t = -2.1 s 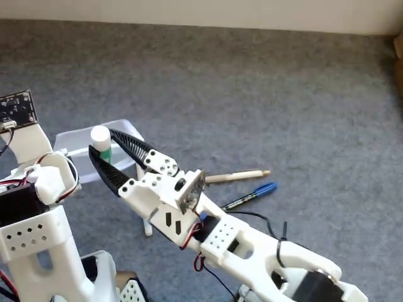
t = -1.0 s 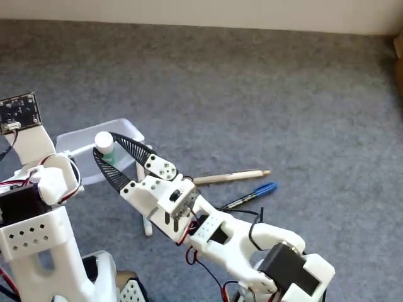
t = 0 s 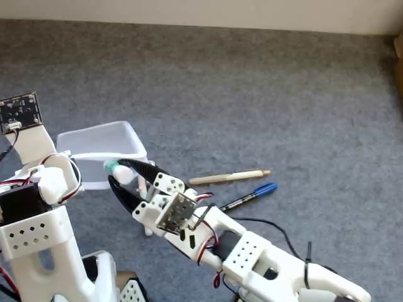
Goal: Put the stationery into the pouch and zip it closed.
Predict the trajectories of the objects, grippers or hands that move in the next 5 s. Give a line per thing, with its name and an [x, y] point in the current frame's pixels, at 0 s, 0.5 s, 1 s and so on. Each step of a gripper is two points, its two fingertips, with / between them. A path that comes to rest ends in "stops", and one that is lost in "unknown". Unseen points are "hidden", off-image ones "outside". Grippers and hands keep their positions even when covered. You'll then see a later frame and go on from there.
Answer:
right gripper: [109, 176]/[118, 160] [114, 179]/[123, 163] [117, 181]/[127, 162] [130, 183]/[140, 164] [169, 144]/[183, 130] [228, 139]/[246, 137] [235, 147]/[253, 145] [243, 156]/[261, 153] [248, 164]/[267, 161] [250, 170]/[268, 170] [251, 167]/[265, 172]

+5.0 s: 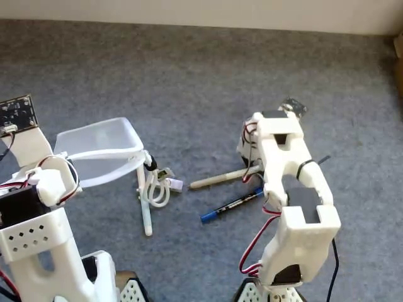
translucent white zipper pouch: [99, 152] [99, 152] [99, 152] [99, 152] [99, 152] [99, 152] [99, 152] [118, 148] [121, 134] [122, 128] [122, 128]
beige pen: [229, 176] [235, 184] [236, 185] [236, 188] [232, 187] [226, 183] [196, 156] [198, 146] [204, 132] [191, 122] [167, 113]
left gripper: [60, 170]/[65, 168] [60, 170]/[65, 168] [60, 170]/[65, 168] [60, 170]/[65, 168] [60, 170]/[65, 168] [60, 170]/[65, 168] [60, 170]/[65, 168] [77, 159]/[82, 158] [80, 141]/[85, 139] [81, 133]/[86, 131] [81, 133]/[86, 131]
right gripper: [251, 167]/[265, 172] [251, 164]/[261, 169] [251, 165]/[261, 170] [249, 162]/[260, 167] [244, 155]/[255, 159] [238, 145]/[249, 148] [205, 111]/[217, 113] [208, 103]/[221, 104] [210, 91]/[225, 91] [192, 86]/[207, 85] [162, 87]/[175, 83]

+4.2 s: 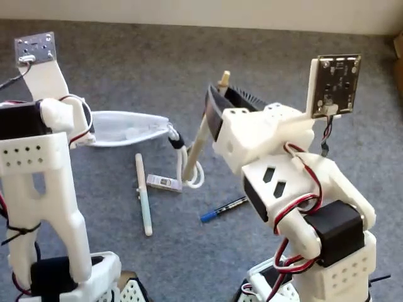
beige pen: [206, 127] [182, 118] [158, 109] [133, 101] [134, 130] hidden hidden [133, 134] stops
right gripper: [211, 86]/[226, 86] [180, 86]/[194, 84] [149, 87]/[163, 82] [118, 88]/[131, 79] [116, 125]/[123, 116] [119, 126]/[129, 112] [126, 130]/[139, 110] [157, 142]/[170, 121] [203, 134]/[220, 124] [221, 146]/[239, 141] [239, 158]/[258, 158]

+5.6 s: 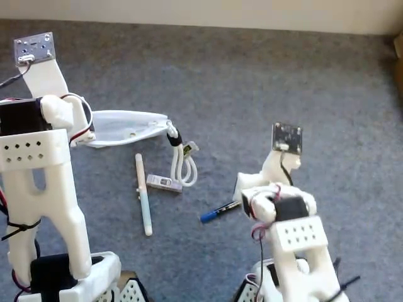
blue and black marker: [239, 202] [239, 202] [242, 206] [245, 210] [245, 203] [244, 197] [240, 196] [236, 190] [224, 179] [212, 168] [203, 135]
right gripper: [245, 181]/[264, 181] [251, 187]/[271, 186] [254, 186]/[271, 188] [257, 185]/[271, 190] [257, 176]/[269, 182] [255, 168]/[267, 174] [252, 165]/[265, 171] [249, 156]/[262, 161] [233, 146]/[247, 149] [217, 137]/[232, 137] [207, 109]/[224, 107]

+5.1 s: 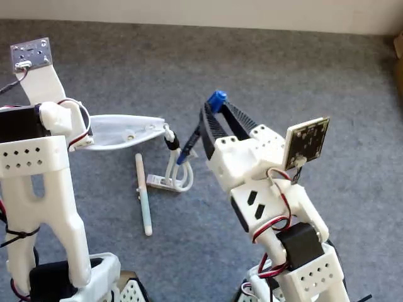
translucent white zipper pouch: [120, 131] [120, 131] [120, 131] [120, 131] [121, 134] [122, 136] [124, 138] [122, 136] [121, 135] [117, 135] [96, 137]
beige pen: [131, 137] [131, 137] [131, 137] [131, 137] hidden hidden hidden [137, 138] [137, 138] [133, 138] [113, 138]
blue and black marker: [201, 127] [178, 109] [173, 99] [147, 112] [139, 128] [136, 142] [139, 147] [123, 144] [111, 140] [108, 141] [89, 144]
left gripper: [79, 137]/[84, 135] [79, 137]/[84, 135] [79, 137]/[84, 135] [79, 137]/[84, 135] [79, 138]/[85, 136] [80, 138]/[85, 137] [81, 138]/[86, 137] [80, 139]/[85, 137] [79, 140]/[84, 138] [75, 141]/[80, 139] [56, 148]/[60, 146]
right gripper: [206, 103]/[224, 101] [184, 89]/[204, 89] [180, 81]/[202, 81] [143, 96]/[162, 90] [133, 122]/[144, 114] [128, 142]/[135, 131] [133, 150]/[139, 140] [136, 155]/[145, 137] [152, 153]/[165, 132] [177, 150]/[194, 135] [175, 172]/[189, 157]

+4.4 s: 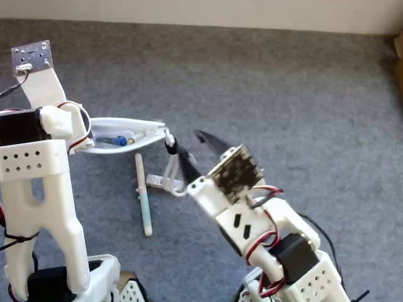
translucent white zipper pouch: [121, 135] [100, 137] [80, 139] [60, 142] [44, 146] [45, 148] [45, 147] [52, 142] [84, 136] [113, 134] [120, 135]
beige pen: [137, 138] [117, 138] [98, 137] [78, 138] [61, 141] [62, 143] [62, 142] [70, 137] [103, 133] [132, 134] [140, 135]
blue and black marker: [111, 140] [93, 143] [74, 147] [55, 151] [40, 156] [42, 156] [42, 155] [48, 150] [78, 142] [106, 137] [113, 137]
left gripper: [79, 140]/[84, 138] [59, 147]/[64, 144] [40, 154]/[44, 151] [21, 161]/[25, 158] [8, 168]/[12, 164] [9, 168]/[13, 165] [9, 168]/[13, 164] [15, 161]/[20, 158] [45, 150]/[50, 147] [72, 143]/[77, 141] [79, 142]/[84, 140]
right gripper: [178, 145]/[195, 131] [175, 167]/[190, 153] [173, 189]/[185, 175] [166, 201]/[177, 186] [155, 197]/[165, 180] [153, 193]/[163, 177] [157, 190]/[165, 177] [165, 183]/[172, 172] [181, 167]/[190, 160] [191, 149]/[202, 144] [190, 135]/[202, 131]

